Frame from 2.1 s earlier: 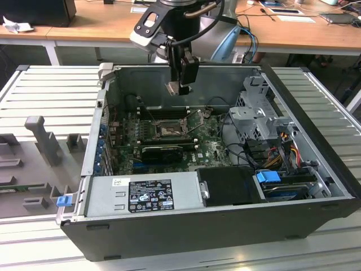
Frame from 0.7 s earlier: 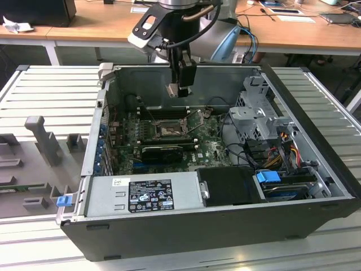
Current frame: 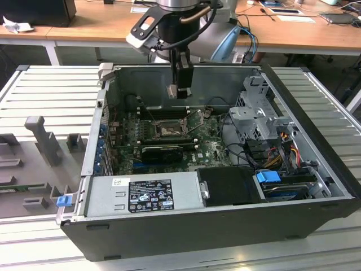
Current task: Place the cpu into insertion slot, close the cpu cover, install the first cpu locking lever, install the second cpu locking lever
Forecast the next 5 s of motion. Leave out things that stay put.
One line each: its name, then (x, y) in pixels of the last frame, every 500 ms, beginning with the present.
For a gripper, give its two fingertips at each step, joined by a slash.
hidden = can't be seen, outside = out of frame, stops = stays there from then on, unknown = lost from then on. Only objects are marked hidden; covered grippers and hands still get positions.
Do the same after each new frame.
square silver CPU: (179, 91) (179, 92) (179, 94) (179, 96) (179, 99) (178, 102) (178, 105) (177, 108) (177, 112) (176, 115) (176, 118)
gripper: (181, 98)/(178, 87) (181, 99)/(178, 87) (181, 100)/(179, 88) (180, 102)/(179, 90) (180, 107)/(178, 95) (179, 110)/(178, 98) (179, 112)/(178, 100) (179, 116)/(177, 104) (179, 119)/(176, 107) (178, 123)/(175, 110) (177, 126)/(175, 114)

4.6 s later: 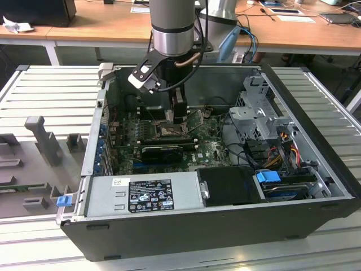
square silver CPU: (176, 116) (176, 118) (175, 121) (175, 121) (176, 121) (176, 121) (175, 122) (172, 123) (170, 124) stops
gripper: (178, 123)/(175, 111) (177, 126)/(175, 114) (177, 129)/(175, 117) (177, 129)/(175, 117) (177, 130)/(175, 118) (177, 129)/(176, 117) (177, 129)/(176, 118) (174, 131)/(172, 119) (170, 131)/(169, 119) stops

